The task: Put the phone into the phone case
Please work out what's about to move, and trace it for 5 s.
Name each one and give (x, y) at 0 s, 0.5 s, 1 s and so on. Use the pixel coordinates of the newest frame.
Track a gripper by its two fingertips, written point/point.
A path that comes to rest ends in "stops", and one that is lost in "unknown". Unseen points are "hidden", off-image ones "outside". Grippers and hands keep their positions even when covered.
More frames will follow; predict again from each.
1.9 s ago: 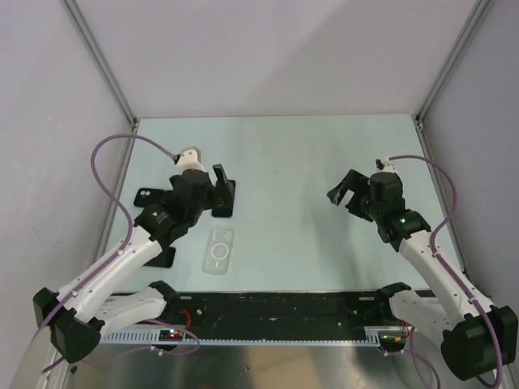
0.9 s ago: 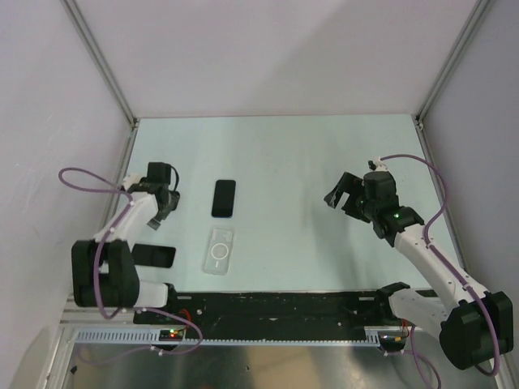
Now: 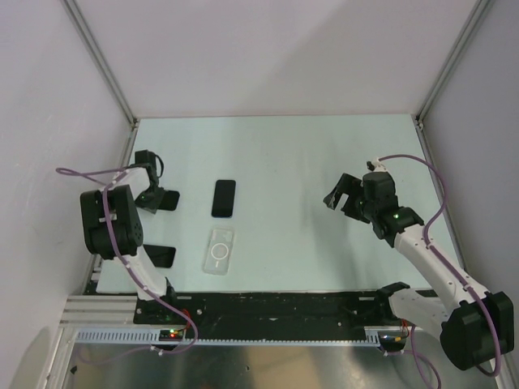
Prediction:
black phone case: (157, 199) (166, 186) (233, 190) (261, 202) (289, 215) (294, 222) stops
robot's left gripper: (153, 213)/(156, 205) (154, 202)/(154, 202) (223, 194)/(223, 194) (286, 212)/(286, 212) (286, 216)/(287, 216) (281, 222)/(285, 222) (245, 196)/(265, 192) (205, 183)/(230, 181) (210, 193)/(235, 193) (213, 197)/(235, 197) (220, 199)/(234, 198)
robot's right gripper: (326, 199)/(349, 208) (327, 199)/(350, 208) (332, 197)/(356, 206) (336, 198)/(360, 208) (336, 199)/(360, 209) (334, 201)/(358, 211) stops

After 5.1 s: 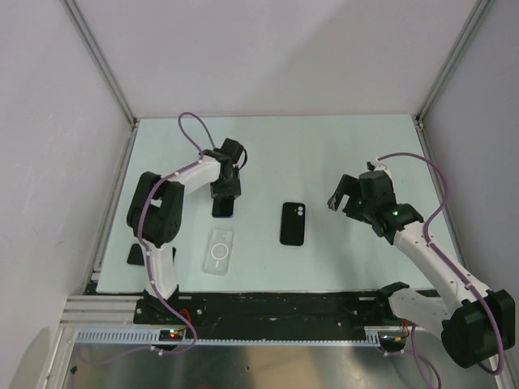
black phone with blue edge: (224, 199) (224, 199) (224, 199) (224, 199) (224, 199) (224, 199) (225, 199) (229, 201) (241, 206) (260, 212) (284, 213)
robot's left gripper: (221, 199)/(234, 198) (214, 199)/(237, 198) (210, 195)/(233, 196) (214, 198)/(237, 199) (215, 199)/(235, 200) (214, 199)/(236, 199) (213, 200)/(236, 200) (220, 202)/(238, 202) (234, 210)/(252, 210) (250, 214)/(268, 213) (275, 214)/(294, 214)
robot's right gripper: (330, 202)/(354, 211) (325, 204)/(350, 212) (324, 204)/(349, 212) (324, 204)/(349, 212) (323, 204)/(348, 212) (321, 204)/(346, 212) (321, 204)/(346, 212) (319, 205)/(344, 212) (314, 209)/(339, 215) (309, 208)/(333, 215) (314, 210)/(337, 218)

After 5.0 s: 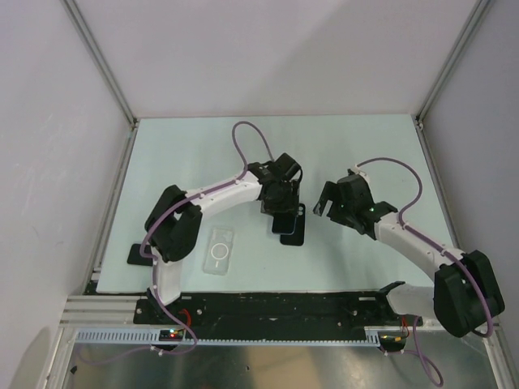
black phone with blue edge: (285, 213) (289, 219) (293, 223) stops
robot's left gripper: (277, 215)/(296, 214) (282, 225)/(301, 224) (285, 224)/(304, 223) (285, 224)/(303, 224) (284, 222)/(307, 221) (271, 213)/(292, 212) (260, 214)/(264, 213) (272, 214)/(273, 214) (278, 216)/(279, 216) stops
robot's right gripper: (315, 209)/(339, 218) (325, 208)/(348, 218) (323, 208)/(346, 218) (323, 208)/(345, 219) (323, 208)/(345, 219) (319, 211)/(339, 219) (310, 215)/(314, 216) (306, 216)/(310, 217) (304, 215)/(307, 216) stops

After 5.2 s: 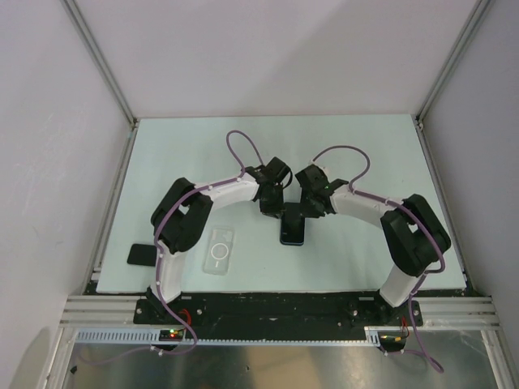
black phone case: (293, 224) (293, 224) (293, 224) (293, 224) (293, 224) (291, 225) (289, 227) (289, 227) (289, 227) (288, 229) (286, 234)
black phone with blue edge: (293, 224) (293, 224) (293, 224) (293, 224) (293, 224) (291, 225) (289, 227) (289, 227) (289, 227) (288, 229) (286, 234)
robot's left gripper: (279, 217)/(280, 217) (279, 217)/(281, 217) (274, 208)/(278, 208) (272, 222)/(274, 222) (277, 229)/(279, 230) (283, 239)/(285, 239) (262, 218)/(266, 218) (266, 195)/(270, 195) (270, 209)/(272, 209) (268, 215)/(269, 214) (263, 223)/(264, 223)
robot's right gripper: (303, 215)/(305, 215) (301, 214)/(305, 214) (295, 206)/(307, 207) (315, 197)/(317, 198) (309, 207)/(310, 207) (292, 205)/(293, 206) (290, 198)/(296, 199) (298, 200)/(310, 202) (305, 223)/(327, 233) (292, 225)/(311, 237) (293, 222)/(310, 236)

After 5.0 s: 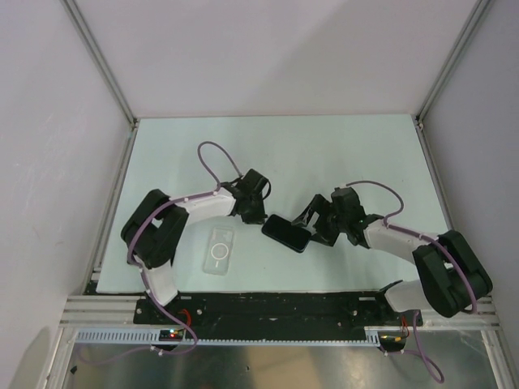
robot's left gripper: (263, 223)/(264, 223) (261, 228)/(262, 228) (261, 229)/(263, 228) (261, 229)/(263, 228) (262, 229)/(263, 228) (261, 228)/(264, 227) (261, 240)/(263, 239) (269, 250)/(269, 250) (266, 237)/(266, 237) (266, 224)/(266, 224) (266, 236)/(266, 236)
robot's right gripper: (293, 223)/(310, 236) (306, 221)/(319, 228) (312, 239)/(317, 240) (309, 243)/(312, 244) (307, 244)/(309, 244) (305, 240)/(310, 241) (306, 210)/(311, 211) (306, 221)/(309, 221) (305, 235)/(308, 235) (308, 238)/(313, 239) (302, 245)/(306, 245)

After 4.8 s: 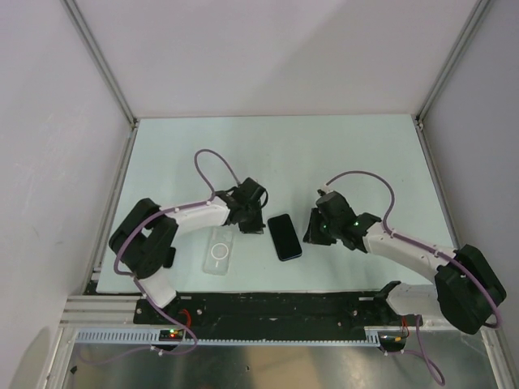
robot's left gripper: (262, 232)/(262, 232) (270, 241)/(270, 241) (271, 242)/(271, 242) (271, 243)/(271, 243) (272, 238)/(272, 238) (262, 226)/(262, 226) (263, 220)/(263, 220) (270, 219)/(270, 219) (287, 221)/(287, 221) (271, 214)/(273, 213) (270, 221)/(271, 220)
robot's right gripper: (304, 239)/(308, 240) (301, 248)/(305, 249) (299, 248)/(301, 248) (299, 249)/(300, 249) (299, 248)/(300, 247) (296, 225)/(301, 225) (302, 226)/(303, 226) (301, 243)/(302, 243) (308, 244)/(309, 244) (308, 226)/(312, 227) (304, 226)/(307, 226)

